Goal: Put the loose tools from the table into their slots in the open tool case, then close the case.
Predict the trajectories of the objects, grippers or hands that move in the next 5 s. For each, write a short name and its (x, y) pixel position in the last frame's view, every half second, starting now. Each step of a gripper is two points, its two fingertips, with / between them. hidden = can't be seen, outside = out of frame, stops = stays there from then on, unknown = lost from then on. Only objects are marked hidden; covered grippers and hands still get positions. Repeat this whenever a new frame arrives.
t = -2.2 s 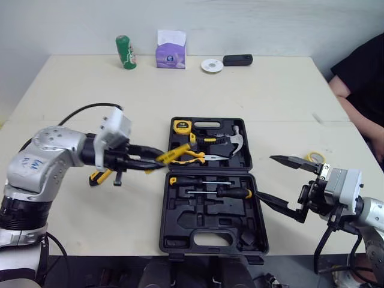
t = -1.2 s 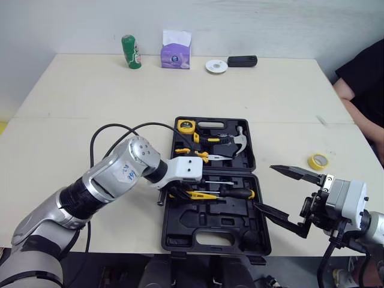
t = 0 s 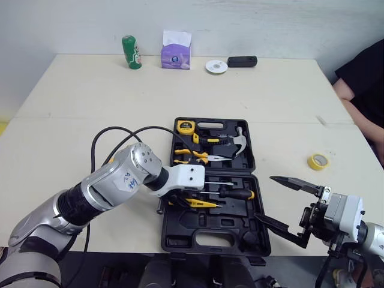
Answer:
left gripper: (192, 199)/(191, 207) (196, 194)/(194, 203) (197, 192)/(195, 201) (202, 188)/(199, 210) (209, 182)/(209, 197) (204, 192)/(204, 196) (204, 195)/(204, 199) (205, 197)/(204, 201) (204, 196)/(203, 200) (201, 192)/(200, 196) (200, 192)/(199, 196)
right gripper: (269, 177)/(254, 215) (269, 173)/(252, 210) (268, 169)/(251, 206) (266, 166)/(249, 202) (263, 166)/(247, 202) (265, 169)/(248, 205) (267, 171)/(251, 207) (269, 174)/(253, 210) (270, 175)/(255, 210) stops

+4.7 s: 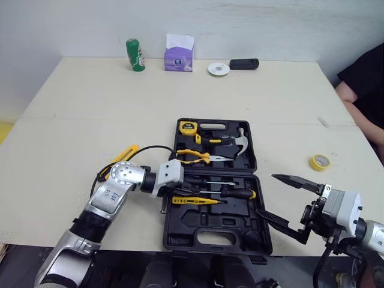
yellow utility knife: (117, 163) (118, 163) (118, 164) (118, 164) (117, 164) (114, 166) (111, 168) (110, 169) (110, 169) stops
yellow tape roll: (320, 163) (320, 163) (320, 163) (320, 163) (319, 162) (316, 161) (313, 159) (313, 159) (314, 160) stops
left gripper: (200, 190)/(199, 194) (200, 193)/(199, 197) (200, 195)/(199, 199) (194, 184)/(192, 190) (150, 169)/(151, 179) (67, 182)/(75, 189) (2, 189)/(19, 196) (27, 171)/(55, 183) (70, 158)/(93, 171) (95, 158)/(113, 168) (106, 160)/(119, 171)
right gripper: (271, 175)/(256, 210) (273, 177)/(257, 211) (274, 178)/(259, 213) (291, 177)/(274, 210) (314, 174)/(295, 206) outside outside outside (359, 164)/(335, 191) (312, 152)/(293, 185) (288, 152)/(271, 187)

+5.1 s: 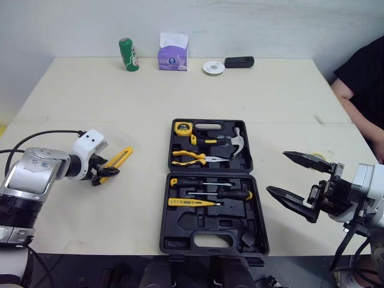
yellow utility knife: (113, 166) (123, 165) (171, 177) (202, 202) (215, 219) (214, 220) (212, 221) stops
left gripper: (109, 161)/(120, 172) (120, 161)/(127, 169) (167, 172)/(172, 187) (196, 196)/(199, 212) (210, 209)/(212, 228) (213, 203)/(211, 229) (215, 198)/(210, 230) (217, 206)/(214, 227) (221, 219)/(219, 224) (223, 220)/(221, 224) (218, 224)/(216, 228)
right gripper: (283, 152)/(266, 188) (292, 158)/(274, 194) (306, 181)/(290, 217) (308, 190)/(292, 228) (309, 194)/(292, 233) (311, 198)/(295, 237) (313, 203)/(298, 241) (307, 201)/(292, 239) (297, 198)/(283, 233) stops

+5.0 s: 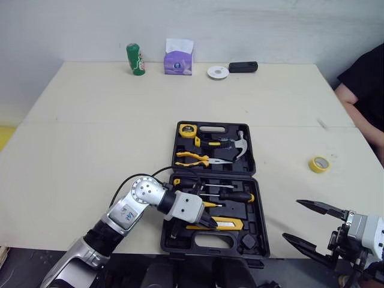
yellow tape roll: (320, 164) (321, 165) (320, 164) (317, 161) (316, 160) (316, 159) (317, 159) (318, 159) (318, 161) (291, 171) (259, 209)
left gripper: (218, 224)/(216, 228) (221, 218)/(218, 223) (127, 170)/(141, 183) (58, 165)/(83, 174) (82, 145)/(106, 158) (150, 135)/(163, 159) (208, 145)/(211, 178) (210, 151)/(213, 187) (212, 157)/(215, 194) (209, 171)/(206, 212) (198, 188)/(192, 229)
right gripper: (296, 200)/(282, 235) (310, 194)/(291, 222) outside outside (383, 147)/(369, 154) (360, 146)/(345, 158) (327, 146)/(313, 165) (323, 154)/(312, 172) (318, 159)/(312, 171) (293, 170)/(289, 180) (261, 210)/(259, 222)

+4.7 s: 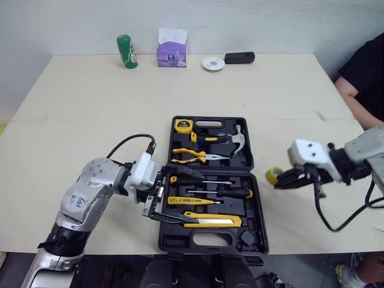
yellow utility knife: (210, 220) (211, 220) (211, 220) (211, 220) (211, 220) (211, 220) (211, 220) (211, 220) (201, 220) stops
yellow tape roll: (275, 176) (248, 231) (250, 236) (250, 235) (252, 233) (251, 238) (251, 238) (251, 238) (239, 238) stops
black tool case: (212, 188) (214, 188) (214, 188) (214, 188) (214, 188) (214, 188) (214, 188) (214, 188) (204, 189) stops
left gripper: (206, 178)/(199, 221) (192, 194)/(187, 235) (192, 197)/(188, 238) (191, 199)/(188, 239) (188, 197)/(186, 236) (185, 194)/(182, 232) (181, 192)/(177, 230) (177, 191)/(171, 228) (176, 192)/(171, 230) (181, 188)/(177, 224) (181, 185)/(178, 219)
right gripper: (277, 176)/(274, 187) (251, 232)/(249, 245) (252, 234)/(250, 249) (251, 232)/(252, 251) (250, 225)/(259, 259) (252, 229)/(265, 262) (243, 230)/(250, 250) (233, 231)/(235, 238) (221, 231)/(222, 235) (226, 234)/(227, 238) (234, 238)/(235, 242)

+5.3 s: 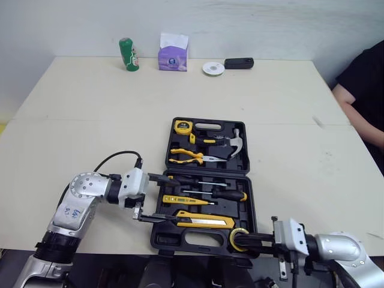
yellow voltage tester pen: (187, 200) (187, 200) (188, 201) (187, 200) (178, 193) stops
yellow utility knife: (203, 220) (203, 220) (204, 221) (204, 219) (194, 210) stops
yellow tape roll: (241, 239) (241, 239) (243, 240) (242, 237) (232, 224) stops
black tool case: (206, 188) (206, 188) (207, 189) (206, 188) (196, 180) (196, 179) stops
left gripper: (181, 184)/(178, 218) (163, 165)/(163, 174) (164, 166)/(163, 170) (166, 169)/(164, 174) (155, 165)/(154, 170) (148, 159)/(150, 165) (148, 143)/(148, 146) (162, 144)/(161, 148) (165, 144)/(164, 148) (168, 144)/(167, 148) (169, 144)/(168, 148)
right gripper: (234, 238)/(235, 242) (273, 197)/(273, 200) (265, 181)/(265, 185) (245, 172)/(247, 177) (233, 164)/(235, 169) (237, 162)/(238, 167) (236, 155)/(236, 157) (228, 146)/(228, 150) (228, 143)/(228, 147) stops

